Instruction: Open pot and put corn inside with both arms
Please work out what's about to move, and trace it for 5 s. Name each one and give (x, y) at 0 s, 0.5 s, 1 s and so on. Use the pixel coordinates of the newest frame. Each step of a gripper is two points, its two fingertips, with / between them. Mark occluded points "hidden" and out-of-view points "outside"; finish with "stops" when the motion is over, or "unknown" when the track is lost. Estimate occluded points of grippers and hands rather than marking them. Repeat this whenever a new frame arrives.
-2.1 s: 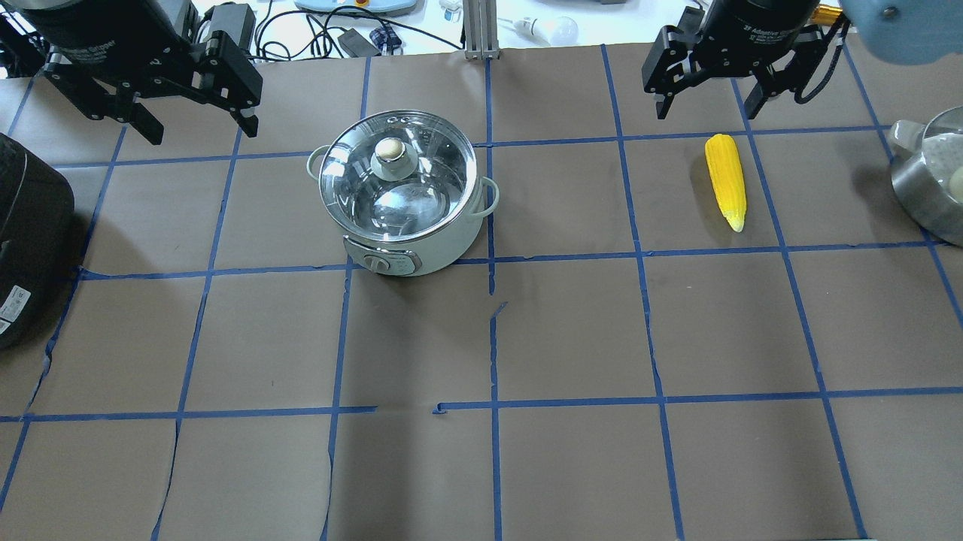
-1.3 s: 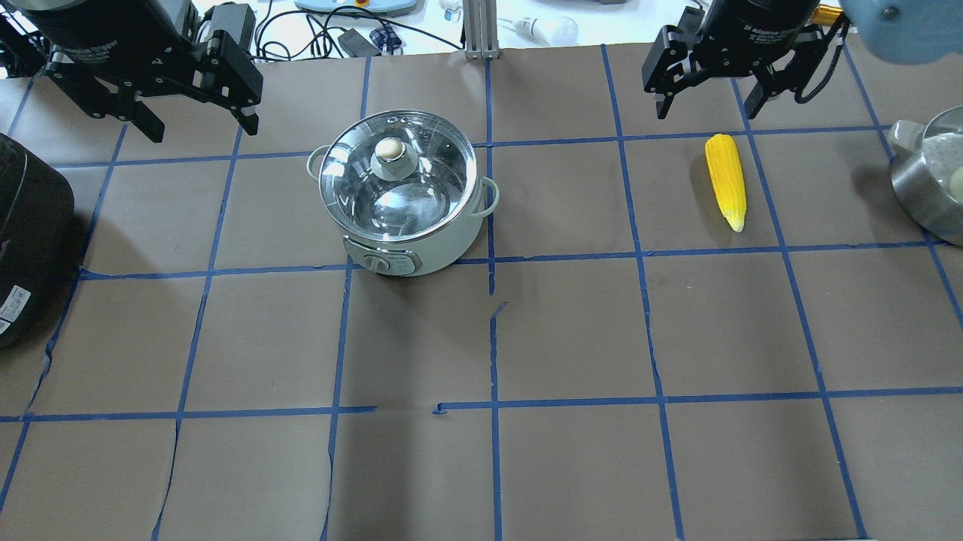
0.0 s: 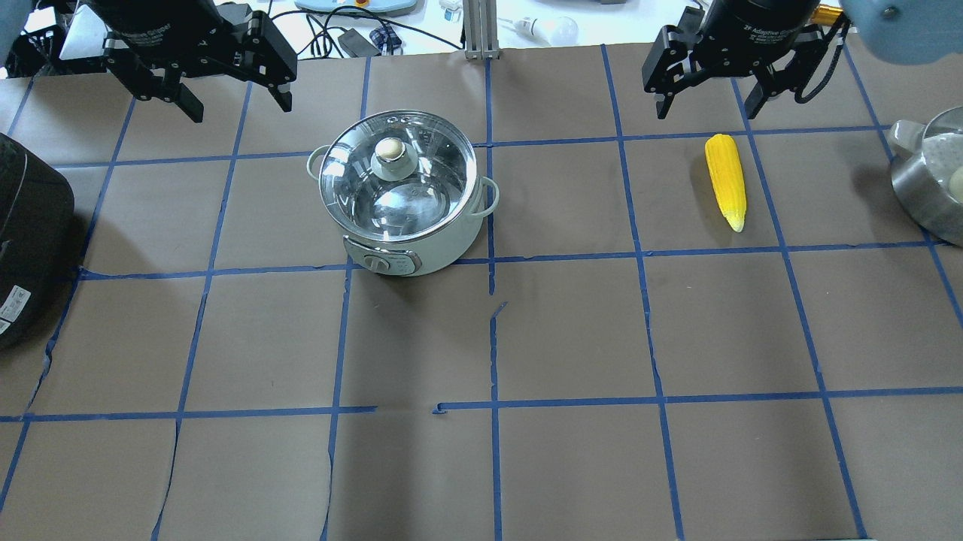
glass pot lid: (397, 176) (397, 176) (397, 176) (397, 176) (397, 176) (397, 176) (395, 172) (388, 164) (323, 155) (242, 171) (223, 194)
robot's left gripper: (205, 115)/(285, 103) (199, 121)/(281, 111) (227, 119)/(303, 108) (328, 130)/(390, 117) (361, 149)/(418, 137) (360, 156)/(415, 147) (374, 157)/(407, 152) (366, 144)/(398, 139) (299, 131)/(332, 126) (212, 151)/(245, 148) (183, 178)/(213, 176)

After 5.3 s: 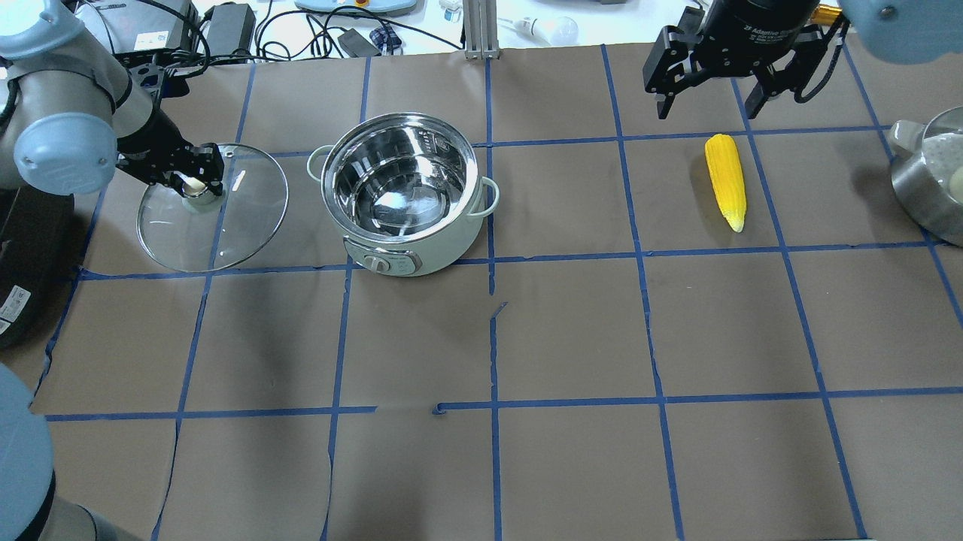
glass pot lid: (212, 207) (220, 221) (227, 234) stops
yellow corn cob: (727, 180) (727, 180) (727, 180) (727, 180) (727, 180) (726, 184) (723, 173) (655, 163) (546, 156) (469, 157) (445, 170)
robot's left gripper: (186, 191)/(215, 189) (193, 208)/(220, 204) (203, 223)/(228, 218) (195, 221)/(233, 215) (183, 191)/(238, 184) (190, 156)/(259, 145) (208, 139)/(290, 131) (203, 125)/(285, 119) (200, 126)/(281, 121) (198, 130)/(279, 125) (195, 136)/(275, 131)
robot's right gripper: (665, 112)/(746, 111) (727, 102)/(805, 106) (744, 97)/(809, 102) (723, 125)/(778, 127) (705, 163)/(756, 165) (708, 176)/(743, 177) (715, 163)/(733, 163) (648, 122)/(665, 122) (521, 126)/(540, 127) (411, 139)/(430, 142) (388, 169)/(406, 171)

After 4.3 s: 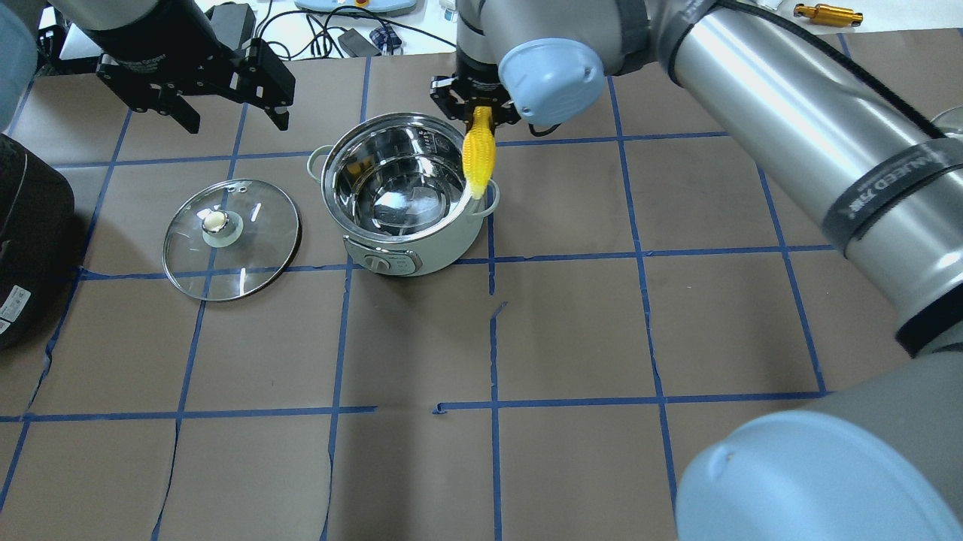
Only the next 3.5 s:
yellow corn cob: (479, 152) (454, 165) (430, 177) (406, 190) stops
robot's right gripper: (446, 135)/(465, 137) (388, 157)/(406, 160) (389, 175)/(407, 176) (374, 169)/(421, 174) (417, 126)/(481, 131) (529, 80)/(605, 78) (637, 120)/(714, 117) (667, 119)/(744, 116)

